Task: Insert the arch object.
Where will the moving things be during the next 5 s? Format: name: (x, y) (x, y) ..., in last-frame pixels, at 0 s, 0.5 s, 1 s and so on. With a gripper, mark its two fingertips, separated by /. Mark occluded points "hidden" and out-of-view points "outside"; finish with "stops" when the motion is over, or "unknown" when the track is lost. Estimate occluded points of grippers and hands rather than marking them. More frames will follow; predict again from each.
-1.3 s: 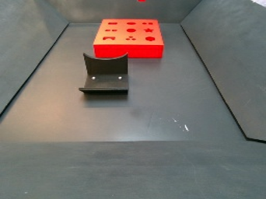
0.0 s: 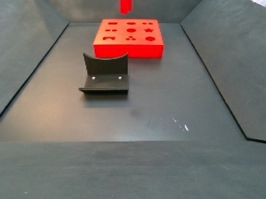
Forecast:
red arch peg: (126, 6) (118, 10) (109, 14) (101, 14) (98, 14) (96, 15) (100, 16) (101, 17) (103, 18) (106, 20) (107, 21)

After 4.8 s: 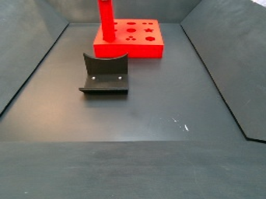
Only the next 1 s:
robot gripper: (104, 1)/(105, 0) (105, 8)/(106, 6) (106, 15)/(107, 12)

